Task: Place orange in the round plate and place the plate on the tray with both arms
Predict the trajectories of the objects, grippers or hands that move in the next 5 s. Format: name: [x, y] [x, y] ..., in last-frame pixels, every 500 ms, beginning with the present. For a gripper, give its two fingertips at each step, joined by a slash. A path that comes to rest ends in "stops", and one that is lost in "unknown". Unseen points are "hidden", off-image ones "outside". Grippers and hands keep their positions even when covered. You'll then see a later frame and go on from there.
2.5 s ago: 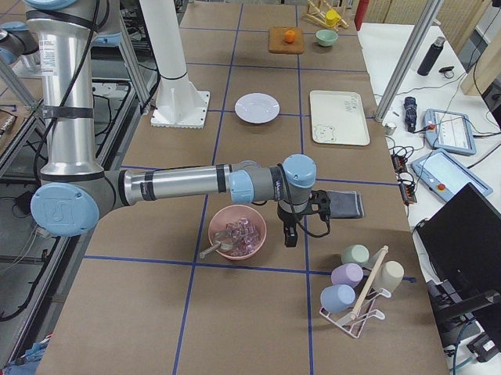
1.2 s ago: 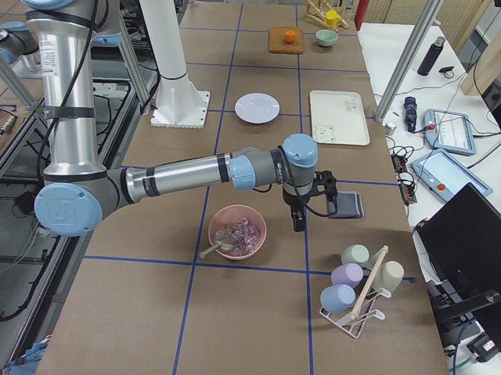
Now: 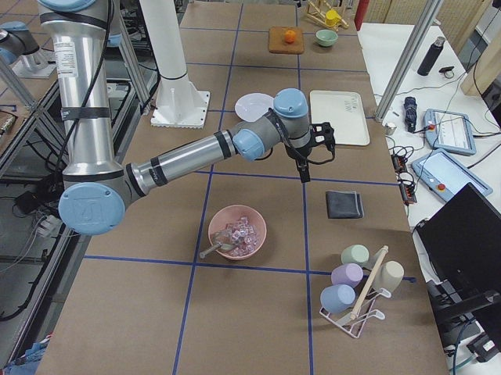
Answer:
robot's left gripper: [303, 2]/[299, 9] [294, 18]/[291, 25] [293, 24]/[291, 32] [295, 29]/[293, 37] [294, 31]/[291, 38] [292, 32]/[289, 38] [294, 28]/[291, 34] [295, 26]/[292, 33] [295, 27]/[292, 34] [293, 30]/[290, 37] [291, 33]/[288, 40]
robot's right gripper: [301, 159]/[305, 180] [292, 140]/[294, 158] [286, 139]/[288, 156] [285, 140]/[287, 156] [284, 141]/[286, 157] [284, 143]/[286, 159] [284, 146]/[286, 161] [284, 147]/[286, 162] stops

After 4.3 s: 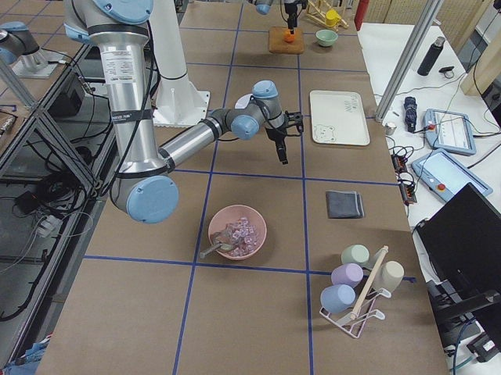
orange: [290, 36] [290, 36] [290, 36] [290, 38] [294, 44] [278, 70] [268, 87] [260, 99] stops
robot's left gripper: [294, 28]/[291, 35] [292, 32]/[289, 38] [291, 34]/[288, 40] [294, 35]/[291, 39] [295, 46]/[294, 49] [277, 70]/[277, 77] [258, 96]/[259, 104] [258, 100]/[258, 109] [268, 82]/[267, 91] [284, 59]/[280, 69] [302, 31]/[295, 41]
robot's right gripper: [283, 148]/[285, 163] [284, 149]/[286, 164] [284, 150]/[286, 165] [285, 146]/[287, 161] [286, 133]/[289, 148] [278, 126]/[283, 140] [266, 124]/[271, 138] [259, 120]/[265, 133] [256, 118]/[261, 132] [251, 116]/[256, 129] [247, 115]/[251, 127]

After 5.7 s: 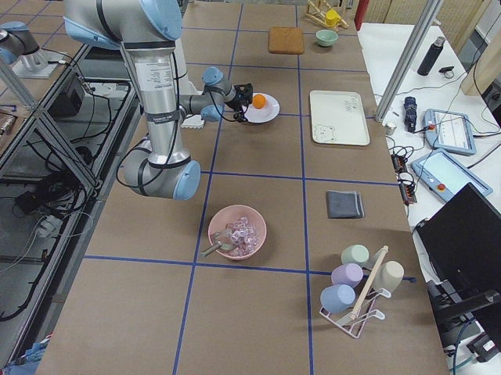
robot's right gripper: [247, 107]/[246, 121] [253, 106]/[249, 120] [257, 112]/[252, 126] [258, 111]/[252, 124] [253, 116]/[252, 118] [250, 116]/[249, 117] [251, 110]/[251, 112] [253, 109]/[252, 110] [253, 112]/[253, 113] [252, 118]/[252, 119] [253, 112]/[250, 119]

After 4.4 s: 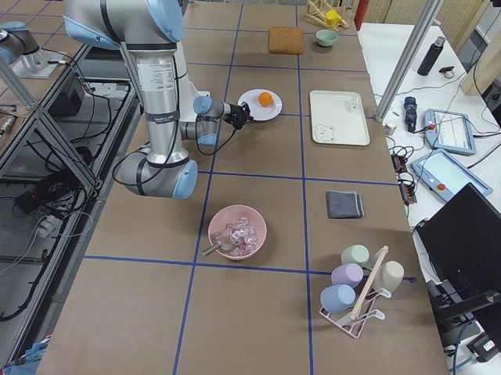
orange: [265, 99] [264, 99] [264, 98] [264, 98] [265, 98] [268, 98] [268, 97] [269, 96] [278, 95] [286, 95] [306, 94]
round white plate: [260, 105] [261, 105] [261, 105] [261, 104] [261, 103] [261, 102] [262, 100] [263, 98] [272, 98] [280, 97] [301, 96]
robot's right gripper: [252, 118]/[252, 119] [253, 113]/[251, 118] [253, 110]/[249, 118] [254, 107]/[250, 115] [253, 109]/[251, 114] [253, 109]/[252, 111] [254, 105]/[253, 106] [254, 103]/[254, 104] [258, 102]/[258, 103] [271, 102]/[270, 103] [291, 98]/[291, 99]

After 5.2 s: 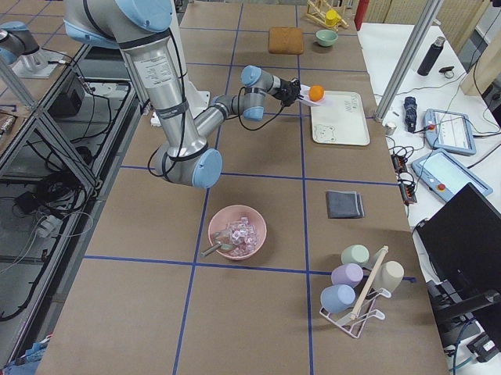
orange: [316, 93] [330, 97] [343, 100] [340, 103] [338, 106] [335, 109] stops
round white plate: [312, 96] [326, 99] [339, 103] [339, 106] [340, 109] stops
robot's right gripper: [302, 98]/[302, 99] [321, 99]/[320, 100] [331, 102]/[331, 103] [335, 104]/[334, 105] [334, 102]/[329, 112] [332, 103]/[324, 120] [330, 121]/[326, 138] [323, 159]/[325, 177] [304, 198]/[307, 221] [275, 241]/[277, 268] [267, 252]/[272, 280]

